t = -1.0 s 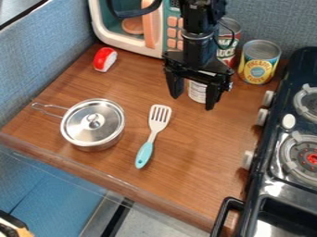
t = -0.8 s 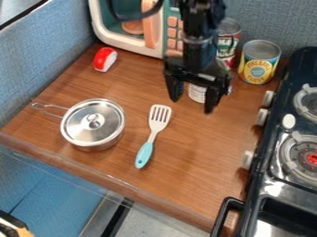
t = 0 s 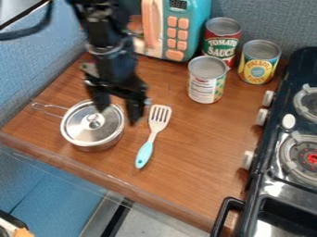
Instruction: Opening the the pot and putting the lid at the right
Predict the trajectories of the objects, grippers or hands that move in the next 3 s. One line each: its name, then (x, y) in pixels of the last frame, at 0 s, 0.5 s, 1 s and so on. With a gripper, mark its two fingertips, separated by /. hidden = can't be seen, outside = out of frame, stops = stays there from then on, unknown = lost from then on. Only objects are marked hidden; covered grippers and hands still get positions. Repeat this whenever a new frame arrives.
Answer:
silver pot lid: (93, 122) (93, 122) (93, 122) (93, 122) (111, 128) (154, 144) (197, 160)
black robot gripper: (101, 111)/(133, 124) (78, 112)/(108, 123) (70, 120)/(99, 134) (80, 123)/(96, 130) (103, 131)/(112, 134) (145, 145)/(155, 150) (187, 160)/(198, 165)

